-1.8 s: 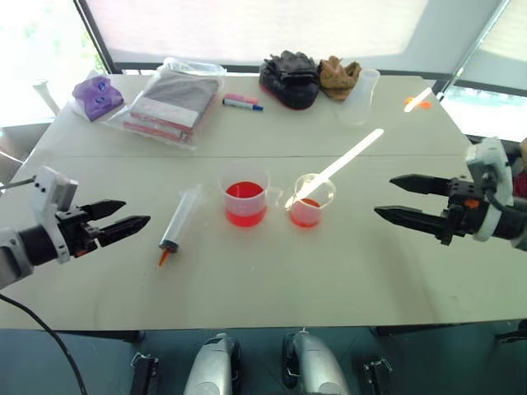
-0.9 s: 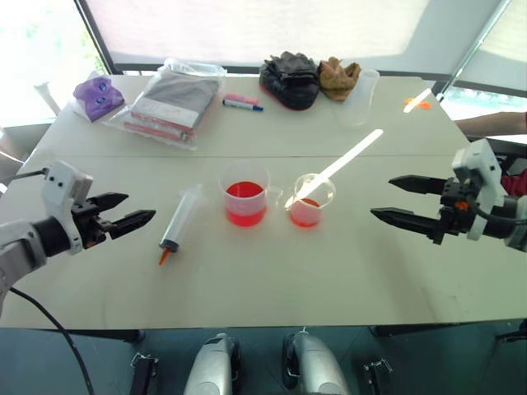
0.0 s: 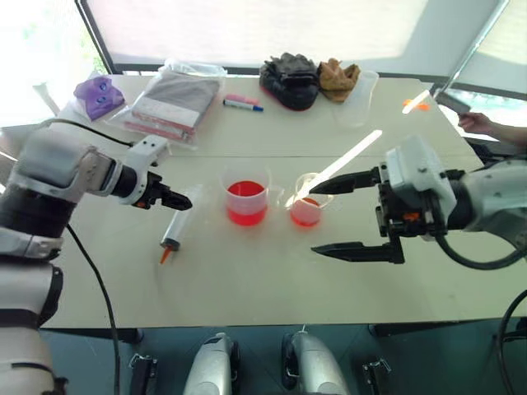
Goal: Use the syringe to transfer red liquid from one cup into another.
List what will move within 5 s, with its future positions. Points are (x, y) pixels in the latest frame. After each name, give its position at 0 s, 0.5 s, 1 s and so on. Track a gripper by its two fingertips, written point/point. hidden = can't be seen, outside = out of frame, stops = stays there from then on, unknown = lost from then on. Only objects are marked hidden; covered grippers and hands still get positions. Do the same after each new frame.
clear syringe with orange tip: (179, 223) (179, 223) (178, 221) (205, 176) (232, 132) (259, 107) (257, 113) (238, 84) (253, 101) (263, 114) (262, 128)
left gripper: (192, 206)/(181, 198) (206, 207)/(194, 197) (202, 208)/(194, 199) (227, 166)/(217, 153) (252, 123)/(241, 106) (278, 98)/(264, 80) (274, 101)/(260, 84) (256, 75)/(239, 54) (272, 90)/(255, 72) (282, 102)/(266, 85) (281, 119)/(266, 102)
right gripper: (310, 249)/(309, 192) (310, 249)/(312, 196) (310, 239)/(316, 188) (308, 178)/(330, 122) (305, 117)/(343, 55) (290, 72)/(329, 2) (277, 72)/(315, 7) (282, 75)/(317, 10) (285, 49)/(333, 4) (282, 44)/(334, 0) (263, 66)/(301, 2)

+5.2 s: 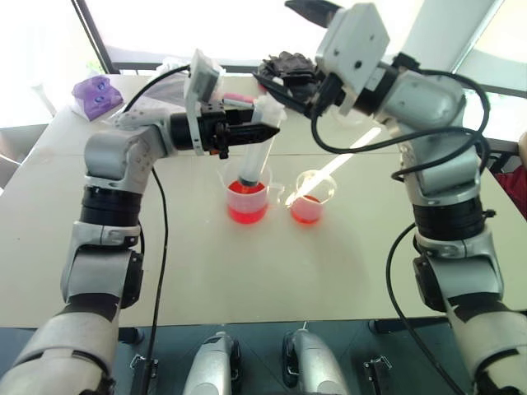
clear syringe with orange tip: (260, 137) (249, 124) (255, 128) (254, 142) (252, 153) (251, 153) (249, 153) (249, 149) (250, 144) (254, 128) (278, 81)
left gripper: (280, 130)/(265, 112) (267, 113)/(252, 96) (273, 118)/(259, 101) (273, 136)/(260, 116) (269, 146)/(256, 128) (268, 146)/(254, 129) (265, 147)/(251, 131) (264, 150)/(250, 133) (263, 151)/(250, 134) (268, 135)/(253, 116) (296, 75)/(277, 55)
right gripper: (253, 74)/(285, 3) (282, 65)/(324, 0) (267, 79)/(298, 12) (264, 98)/(283, 30) (259, 114)/(271, 48) (257, 114)/(261, 89) (253, 108)/(249, 96) (255, 100)/(252, 88) (259, 91)/(258, 77) (280, 84)/(307, 23) (358, 73)/(401, 12)

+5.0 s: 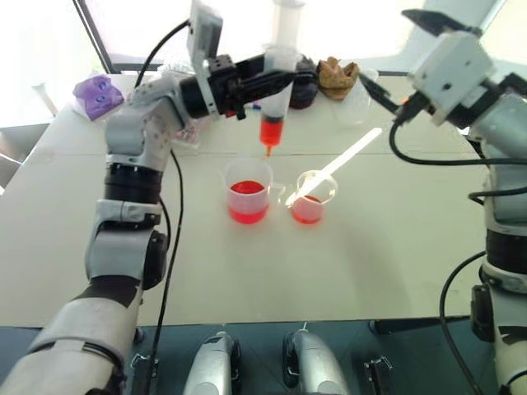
clear syringe with orange tip: (278, 81) (309, 107) (339, 133) (336, 138) (334, 139) (334, 140) (340, 139) (340, 143) (336, 140) (332, 125) (295, 97)
left gripper: (296, 75)/(277, 55) (325, 108)/(308, 88) (355, 142)/(339, 122) (352, 147)/(338, 128) (348, 149)/(334, 129) (348, 151)/(333, 131) (360, 139)/(342, 120) (363, 137)/(345, 118) (358, 133)/(340, 115) (352, 119)/(333, 100) (315, 83)/(296, 69)
right gripper: (358, 73)/(401, 12) (371, 74)/(417, 12) (383, 75)/(432, 12) (361, 90)/(402, 26) (355, 90)/(366, 52) (356, 90)/(356, 76) (360, 87)/(359, 73) (358, 94)/(357, 81) (356, 105)/(369, 79) (357, 115)/(403, 58) (375, 105)/(427, 57)

